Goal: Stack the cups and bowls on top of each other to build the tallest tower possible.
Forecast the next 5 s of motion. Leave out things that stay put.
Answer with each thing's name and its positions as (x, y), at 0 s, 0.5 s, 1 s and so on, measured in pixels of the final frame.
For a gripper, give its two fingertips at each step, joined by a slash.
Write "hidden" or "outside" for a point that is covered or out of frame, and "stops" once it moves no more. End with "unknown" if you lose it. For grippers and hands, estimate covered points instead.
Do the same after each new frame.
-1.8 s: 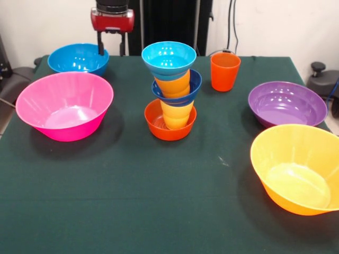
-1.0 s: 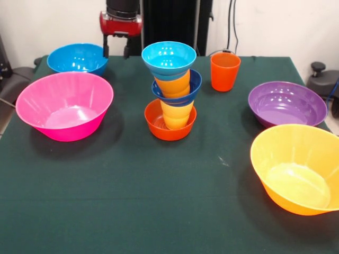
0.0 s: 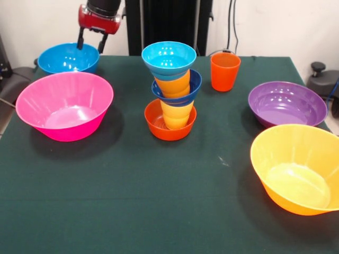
large blue bowl: (69, 62) (68, 62) (66, 63) (65, 63) (62, 62) (65, 56) (69, 33) (78, 11) (103, 0) (127, 0) (157, 0)
gripper: (99, 53)/(85, 50) (98, 53)/(83, 50) (97, 55)/(82, 52) (99, 59)/(84, 56) (94, 58)/(94, 58) (96, 48)/(96, 48) (92, 17)/(92, 17) outside outside outside outside

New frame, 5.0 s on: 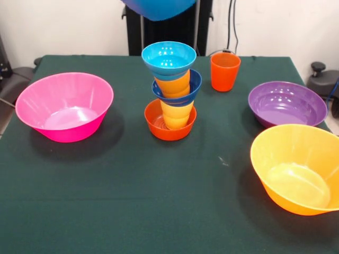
large blue bowl: (157, 0) (181, 9) (173, 20) (157, 21) (151, 21) (148, 24) (147, 25) (150, 24) (156, 27) (161, 32) (166, 33)
gripper: outside outside outside (195, 2)/(195, 2) (189, 7)/(189, 7) (186, 11)/(186, 11) (184, 12)/(184, 12) (188, 11)/(188, 11) (192, 12)/(192, 12) (202, 18)/(202, 18) (205, 18)/(205, 18)

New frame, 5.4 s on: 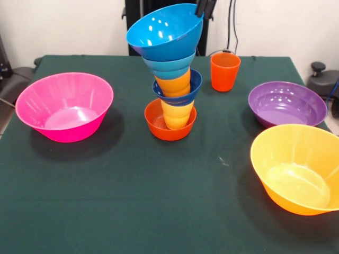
large blue bowl: (165, 33) (160, 35) (157, 39) (157, 42) (160, 41) (159, 41) (156, 40) (161, 39) (165, 38) (165, 38) (162, 37)
small light blue bowl: (169, 60) (165, 61) (162, 63) (162, 65) (165, 65) (164, 65) (162, 64) (165, 63) stops
gripper: (205, 18)/(205, 18) (202, 20)/(202, 20) (196, 26)/(196, 26) (197, 27)/(197, 27) (201, 27)/(201, 27) (199, 26)/(199, 26) (195, 25)/(195, 25) (201, 24)/(201, 24) (205, 24)/(205, 24) stops

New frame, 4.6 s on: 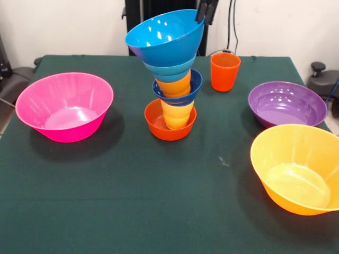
large blue bowl: (165, 38) (162, 37) (129, 44) (71, 84) (48, 99) stops
small light blue bowl: (168, 63) (165, 62) (144, 64) (94, 83) (75, 90) stops
yellow-orange cup: (173, 83) (172, 82) (163, 81) (149, 87) (143, 89) stops
small dark blue bowl: (177, 86) (177, 86) (172, 85) (157, 94) (152, 98) stops
large pink bowl: (65, 107) (65, 107) (65, 107) (53, 108) (48, 108) stops
gripper: (205, 24)/(205, 24) (210, 25)/(201, 23) (217, 27)/(195, 21) (218, 27)/(196, 21) (219, 27)/(197, 21) (219, 26)/(197, 21) (218, 28)/(196, 22) (206, 42)/(183, 37) (204, 47)/(181, 42) (206, 48)/(183, 43) (209, 10)/(184, 3)

